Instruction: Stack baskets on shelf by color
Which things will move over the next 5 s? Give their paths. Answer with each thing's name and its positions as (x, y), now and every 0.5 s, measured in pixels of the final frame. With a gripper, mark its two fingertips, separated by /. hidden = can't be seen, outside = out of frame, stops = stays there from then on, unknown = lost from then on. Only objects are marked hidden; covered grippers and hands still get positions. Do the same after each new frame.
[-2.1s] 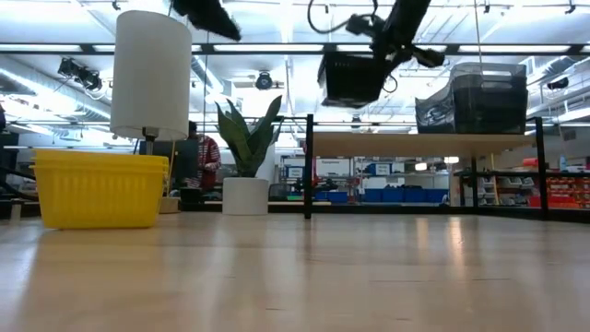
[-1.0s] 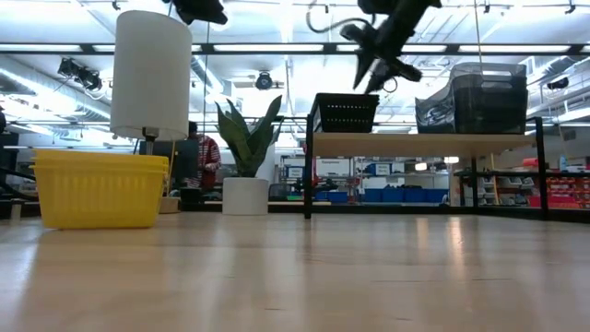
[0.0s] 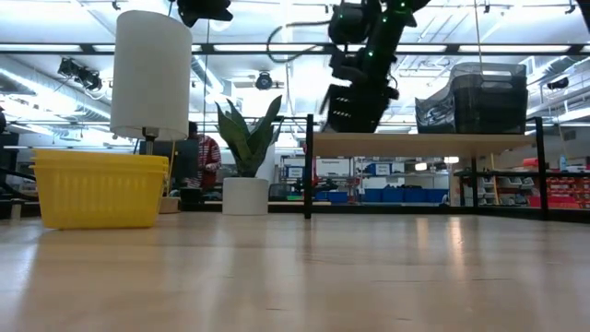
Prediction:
black perforated basket stack: (357, 110) (410, 113) (416, 115) stops
yellow basket stack: (100, 189) (100, 189) (100, 189) (100, 189) (100, 189) (104, 189) (107, 188) (110, 188) (276, 81) (342, 80) (349, 98)
robot's left gripper: (232, 17)/(230, 3) (232, 17)/(229, 4) (234, 14)/(232, 0) (233, 16)/(231, 1) (160, 67)/(153, 48) (135, 153)/(136, 146) (123, 191)/(119, 190) (147, 182)/(147, 182) (278, 75)/(278, 75) (331, 71)/(331, 71) (333, 102)/(334, 102)
robot's right gripper: (349, 125)/(355, 126) (413, 131)/(415, 130) (424, 126)/(424, 126) (423, 123)/(424, 123) (369, 71)/(370, 71) (334, 38)/(335, 39) (330, 33)/(330, 33) (330, 33)/(330, 34) (350, 41)/(351, 41) (373, 10)/(374, 10) (373, 1)/(373, 1)

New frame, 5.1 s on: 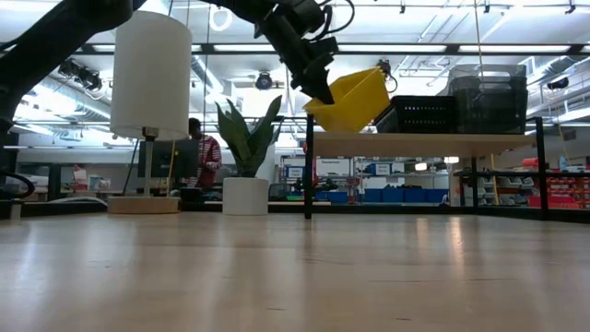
yellow basket stack: (348, 101) (354, 106) (357, 110) (351, 111) (344, 114) stops
robot's left gripper: (332, 103)/(334, 102) (332, 97)/(338, 93) (355, 88)/(358, 83) (343, 121)/(347, 121) (341, 114)/(344, 114) (338, 41)/(338, 40) (319, 0)/outside outside outside outside outside
robot's right gripper: outside/(373, 0) outside (370, 3)/(371, 3) outside outside outside outside outside (442, 2)/(442, 3) (445, 47)/(445, 47) (442, 60)/(442, 63)

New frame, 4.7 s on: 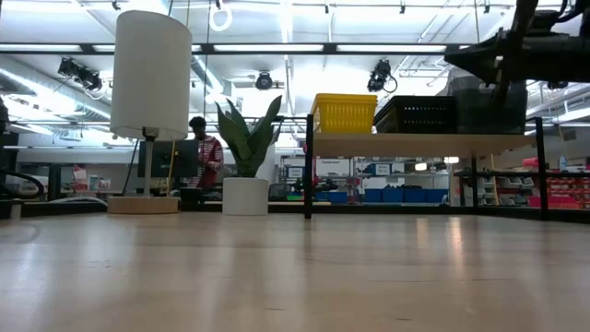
robot's left gripper: outside outside outside outside outside outside outside outside (140, 36)/(136, 32) (151, 74)/(148, 70) (151, 70)/(148, 66)

